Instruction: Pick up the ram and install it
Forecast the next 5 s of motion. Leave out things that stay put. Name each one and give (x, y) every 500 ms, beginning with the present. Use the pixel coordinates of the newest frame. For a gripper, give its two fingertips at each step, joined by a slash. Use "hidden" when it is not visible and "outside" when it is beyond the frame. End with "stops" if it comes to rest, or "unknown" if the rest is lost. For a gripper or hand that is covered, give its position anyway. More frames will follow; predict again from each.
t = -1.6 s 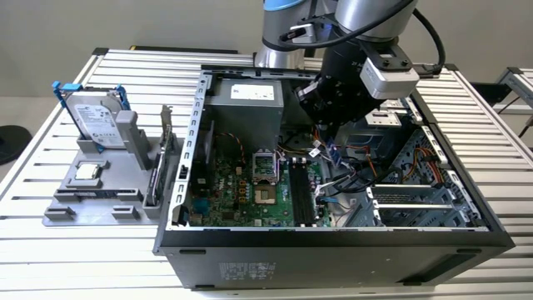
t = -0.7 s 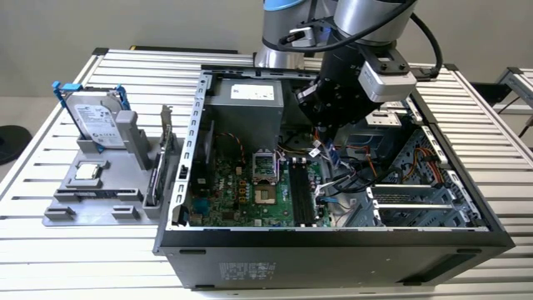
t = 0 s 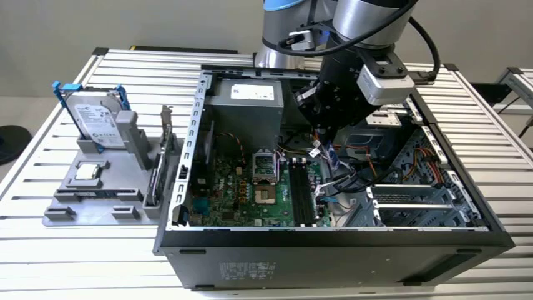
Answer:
gripper: (325, 141)/(325, 141) (324, 142)/(324, 142) (324, 143)/(324, 143) (323, 144)/(323, 144) (323, 145)/(323, 145) (323, 147)/(323, 147) (322, 148)/(322, 148) stops

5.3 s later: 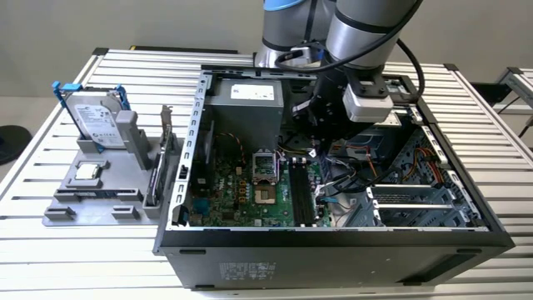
RAM stick: (322, 162) (322, 163) (321, 164) (321, 165) (320, 167) (319, 169) (318, 171) (318, 173) (317, 175) stops
gripper: (320, 152)/(320, 152) (320, 153)/(320, 153) (319, 154)/(319, 154) (319, 155)/(319, 155) (318, 157)/(318, 157) (317, 159)/(317, 159) (316, 162)/(316, 162) (316, 164)/(316, 164) stops

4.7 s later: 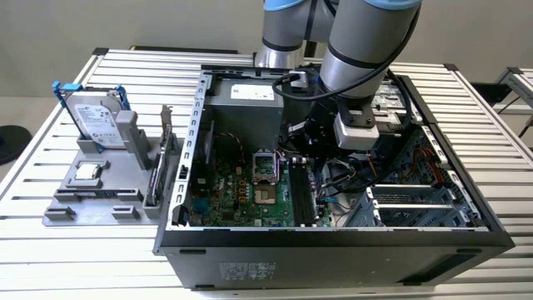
RAM stick: (317, 177) (317, 178) (316, 179) (316, 180) (315, 181) (315, 182) (315, 183) (315, 184) stops
gripper: (315, 168)/(315, 168) (315, 169)/(315, 169) (315, 171)/(315, 171) (315, 173)/(315, 173) (315, 174)/(315, 174) (314, 177)/(314, 177) (314, 178)/(314, 178) (314, 180)/(314, 180) stops

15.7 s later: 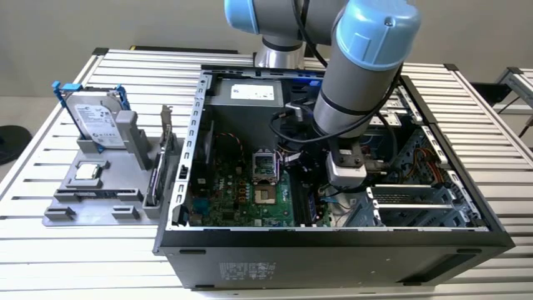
gripper: (310, 192)/(310, 192) (310, 192)/(310, 192) (310, 192)/(310, 192) (289, 187)/(334, 189) (289, 187)/(334, 189) (290, 183)/(336, 185) (292, 177)/(339, 179) (314, 182)/(314, 182) stops

